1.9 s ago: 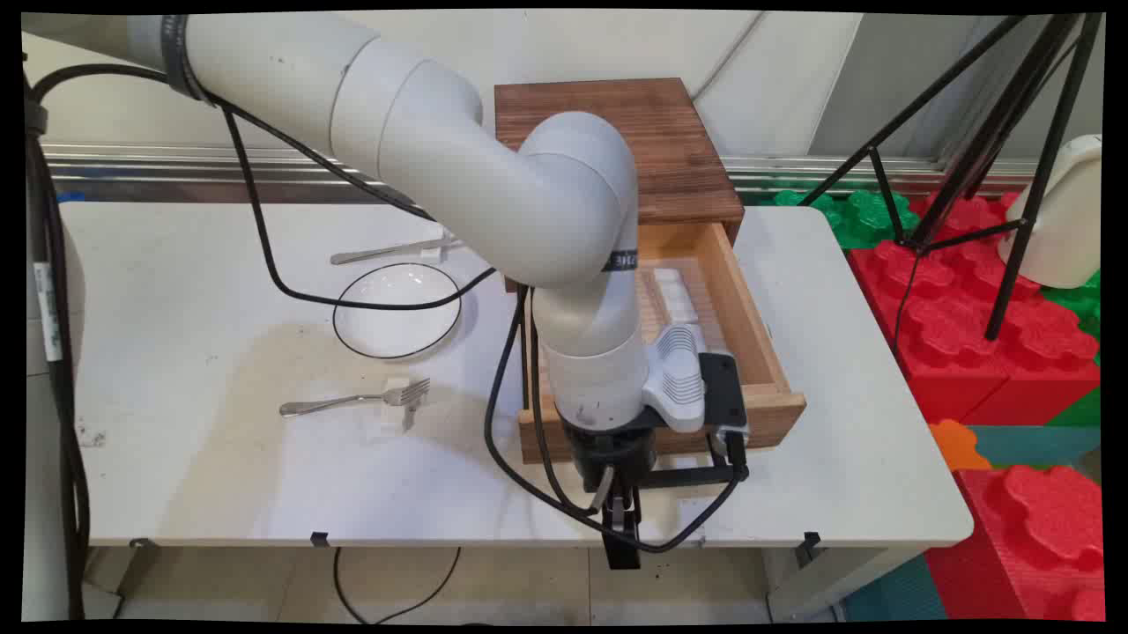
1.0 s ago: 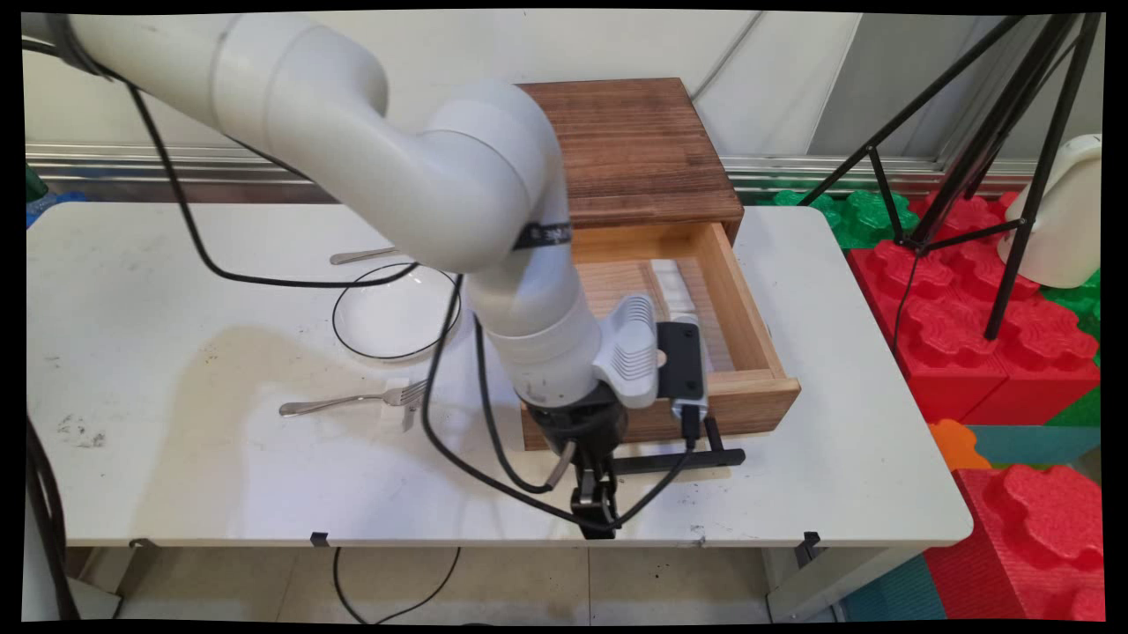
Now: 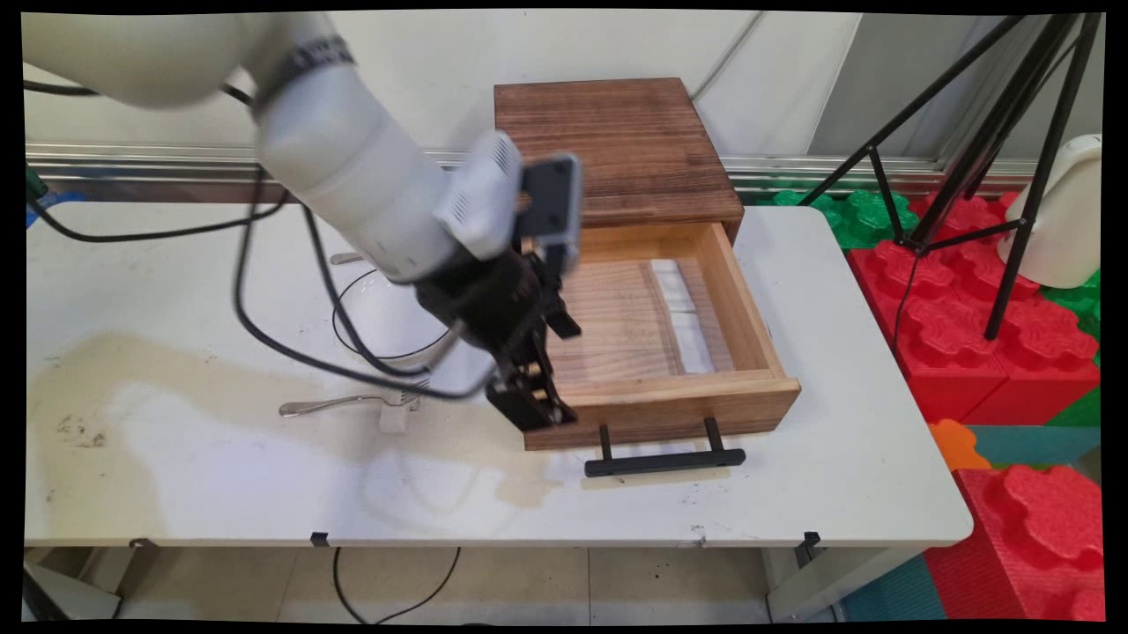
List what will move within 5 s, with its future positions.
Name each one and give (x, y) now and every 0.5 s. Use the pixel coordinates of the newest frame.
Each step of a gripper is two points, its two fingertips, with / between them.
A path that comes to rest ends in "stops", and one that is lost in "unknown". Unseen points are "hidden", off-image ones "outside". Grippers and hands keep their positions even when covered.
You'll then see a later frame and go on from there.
black robot gripper: (562, 419)/(573, 331) (485, 348)/(496, 269) (421, 284)/(429, 214) (384, 242)/(387, 179) (362, 222)/(365, 167) (359, 217)/(361, 167) (372, 230)/(377, 185) (383, 245)/(390, 204) (391, 257)/(400, 218) (400, 256)/(405, 238) (401, 257)/(403, 244)

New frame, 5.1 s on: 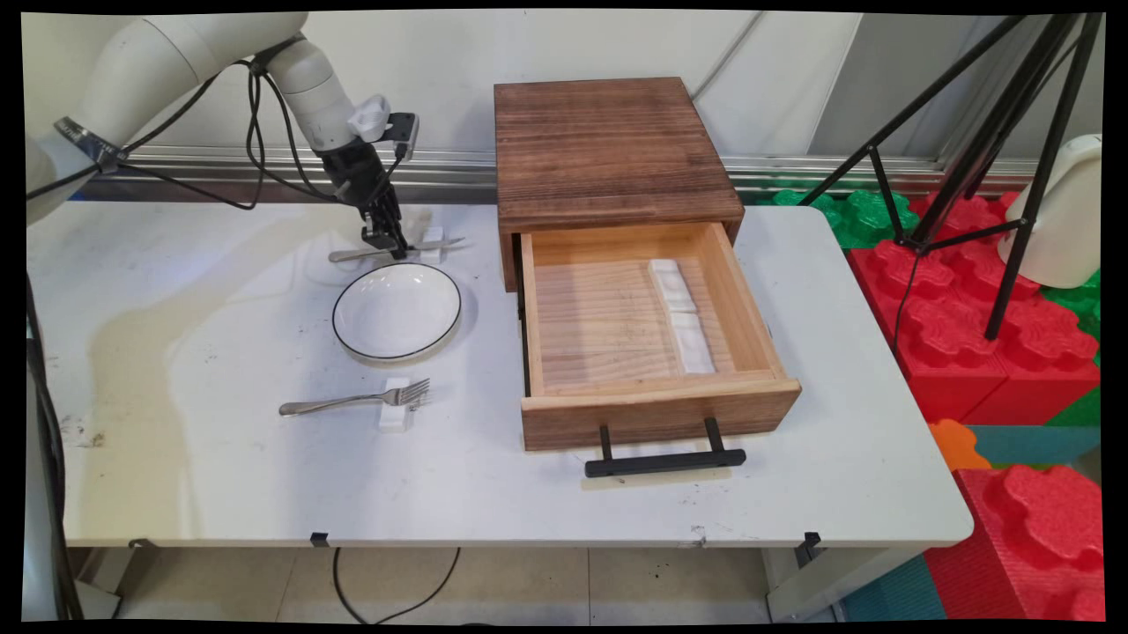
silver table knife: (397, 248) (384, 234) (365, 202) (362, 163) (375, 128) (423, 115) (502, 127) (580, 157) (622, 193) (643, 228) (636, 258)
black robot gripper: (400, 257)/(402, 245) (390, 242)/(392, 231) (372, 211)/(375, 198) (368, 172)/(371, 160) (381, 140)/(384, 126) (428, 129)/(432, 113) (504, 142)/(508, 127) (582, 172)/(586, 156) (625, 206)/(628, 191) (646, 240)/(648, 226) (641, 268)/(643, 254)

